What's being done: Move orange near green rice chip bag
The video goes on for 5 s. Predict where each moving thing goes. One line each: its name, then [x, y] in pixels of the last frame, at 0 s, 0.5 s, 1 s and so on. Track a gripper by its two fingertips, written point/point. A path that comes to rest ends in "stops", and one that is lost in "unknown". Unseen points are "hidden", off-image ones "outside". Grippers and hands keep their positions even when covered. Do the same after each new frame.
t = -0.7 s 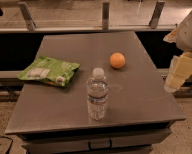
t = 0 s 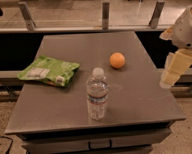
orange: [117, 60] [117, 60] [117, 60] [117, 60] [117, 60] [117, 60] [117, 60] [114, 59] [105, 58] [95, 58] [91, 62]
robot gripper: [164, 86]/[161, 37] [150, 76]/[150, 34] [135, 66]/[140, 31] [128, 70]/[133, 39] [123, 73]/[128, 44] [120, 74]/[125, 45] [117, 71]/[120, 51] [113, 68]/[115, 55] [104, 66]/[106, 54] [95, 67]/[96, 55] [91, 71]/[92, 58]

